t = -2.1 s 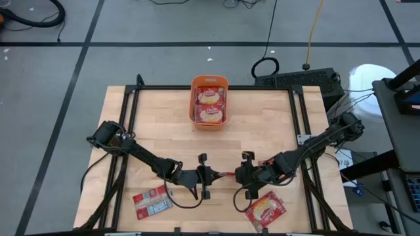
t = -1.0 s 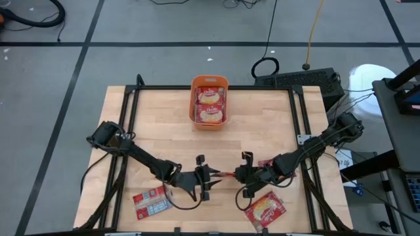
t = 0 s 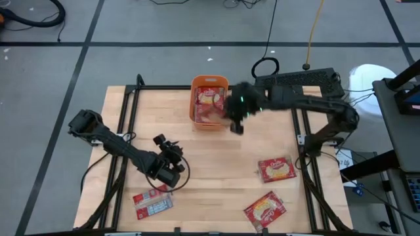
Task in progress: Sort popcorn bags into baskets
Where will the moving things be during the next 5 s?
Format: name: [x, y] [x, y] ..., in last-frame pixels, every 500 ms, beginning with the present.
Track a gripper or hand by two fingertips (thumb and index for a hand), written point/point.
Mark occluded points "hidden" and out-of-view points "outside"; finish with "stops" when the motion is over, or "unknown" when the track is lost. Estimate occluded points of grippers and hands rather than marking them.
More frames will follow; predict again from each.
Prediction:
red popcorn bag: [217, 117] [216, 99] [215, 96] [214, 101] [212, 107] [211, 109] stops
robot's left gripper: [178, 141]/[182, 147] [184, 148]/[186, 152] [190, 146]/[192, 150] [192, 148]/[194, 152] [193, 148]/[195, 152] stops
robot's right gripper: [223, 120]/[223, 120] [219, 99]/[219, 98] [219, 93]/[219, 92] [215, 102]/[215, 102] [215, 108]/[215, 107] [215, 115]/[215, 115] [212, 117]/[212, 115] [207, 112]/[206, 107] [203, 111]/[204, 106] [205, 118]/[205, 117] [202, 110]/[202, 109]

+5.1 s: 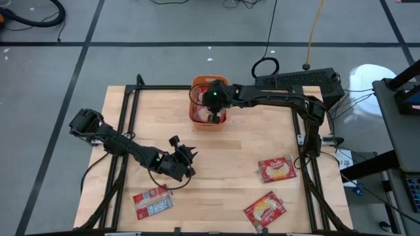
red popcorn bag with blue back label: [153, 201] [153, 201] [153, 201] [153, 201] [153, 201] [153, 201] [153, 201] [153, 201] [153, 201] [156, 201] [169, 194]
robot's left gripper: [196, 147]/[198, 152] [196, 147]/[198, 151] [198, 138]/[200, 142] [209, 129]/[210, 133] [213, 122]/[215, 126] [216, 135]/[218, 139] [190, 158]/[191, 163] [165, 189]/[165, 194] [153, 183]/[155, 194] [156, 187]/[157, 195] [171, 184]/[171, 184]
robot's right gripper: [205, 106]/[205, 105] [216, 108]/[216, 107] [214, 105]/[215, 104] [227, 126]/[228, 125] [240, 142]/[241, 141] [240, 153]/[241, 152] [235, 146]/[236, 145] [231, 153]/[232, 152] [231, 157]/[231, 156] stops

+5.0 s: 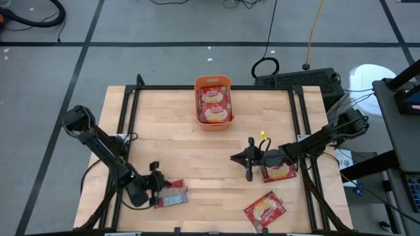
red popcorn bag with blue back label: [169, 194] [191, 181] [196, 183] [199, 191] [196, 201] [196, 201] [196, 201] [200, 194] [204, 191] [206, 191] [211, 186]
robot's left gripper: [171, 184]/[171, 184] [188, 174]/[188, 174] [191, 180]/[191, 180] [196, 188]/[196, 188] [193, 198]/[193, 198] [193, 198]/[193, 198] [194, 198]/[194, 198] [197, 190]/[197, 190] [199, 187]/[199, 187] [200, 188]/[200, 188] [204, 169]/[202, 180]
robot's right gripper: [230, 158]/[230, 157] [229, 158]/[229, 156] [229, 169]/[228, 164] [219, 175]/[216, 167] [208, 190]/[201, 181] [209, 193]/[202, 185] [210, 195]/[204, 187] [216, 187]/[218, 177] [202, 182]/[207, 173] [205, 177]/[207, 175] [212, 174]/[212, 174]

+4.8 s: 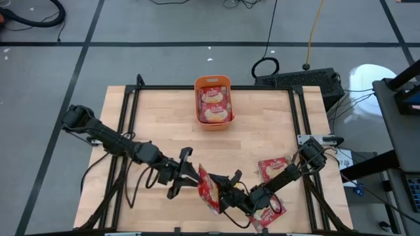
red popcorn bag with blue back label: [209, 189] [215, 180] [219, 171] [210, 169] [208, 167] [207, 165] [207, 164] [207, 164] [205, 167] [194, 152] [193, 120]
robot's left gripper: [204, 182]/[202, 186] [194, 154]/[194, 169] [190, 154]/[190, 161] [192, 158]/[193, 162] [193, 151]/[194, 158] [199, 154]/[200, 160] [203, 158]/[204, 162] [206, 162]/[207, 163] [206, 164]/[206, 165] [194, 153]/[193, 155] [186, 120]/[186, 121]
robot's right gripper: [208, 175]/[208, 174] [225, 166]/[226, 165] [225, 152]/[225, 152] [216, 150]/[216, 150] [215, 150]/[215, 150] [214, 147]/[214, 147] [213, 144]/[213, 144] [213, 143]/[213, 144] [215, 146]/[215, 145] [216, 150]/[220, 145] [224, 162]/[229, 154]

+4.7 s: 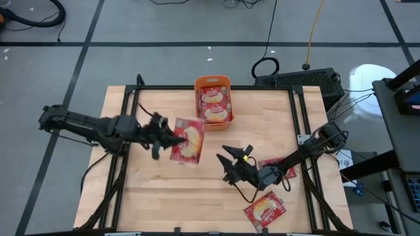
red popcorn bag with blue back label: [188, 141] [197, 106] [207, 71] [215, 73] [211, 79] [212, 88] [213, 92] [213, 91] [213, 93] stops
human hand: outside outside outside [191, 227]/[196, 215] [194, 226]/[199, 212] [196, 225]/[201, 214] [197, 224]/[202, 213] [196, 224]/[198, 211] [201, 223]/[205, 210] [200, 223]/[203, 211] outside
robot's left gripper: [187, 139]/[187, 140] [189, 107]/[189, 108] [204, 72]/[204, 73] [214, 72]/[214, 73] [211, 77]/[210, 79] [213, 87]/[213, 88] [212, 90]/[211, 93] [211, 85]/[211, 89] [216, 90]/[216, 91] [211, 90]/[211, 90] [217, 90]/[217, 91]
robot's right gripper: [217, 153]/[223, 146] [230, 167]/[233, 157] [242, 168]/[242, 159] stops

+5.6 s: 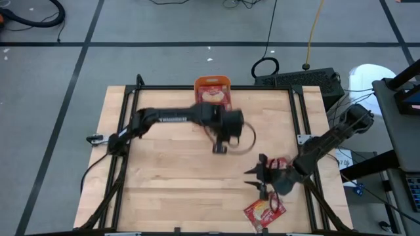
red popcorn bag: [276, 169] [276, 169] [276, 169] [276, 169] [278, 168] [275, 169] [272, 171] [272, 171] [270, 171] [264, 171] [264, 171]
robot's left gripper: [228, 137]/[228, 137] [231, 181]/[231, 181] [225, 191]/[225, 191] [227, 188]/[227, 189] [227, 186]/[227, 188] [228, 184]/[228, 186] stops
robot's right gripper: [244, 181]/[244, 173] [255, 190]/[256, 182] [261, 187]/[262, 179] [266, 178]/[267, 171] [266, 180]/[267, 172] [265, 176]/[265, 173] [259, 184]/[259, 183] [264, 184]/[264, 176] [261, 177]/[261, 176] [247, 188]/[247, 188] [267, 185]/[267, 181]

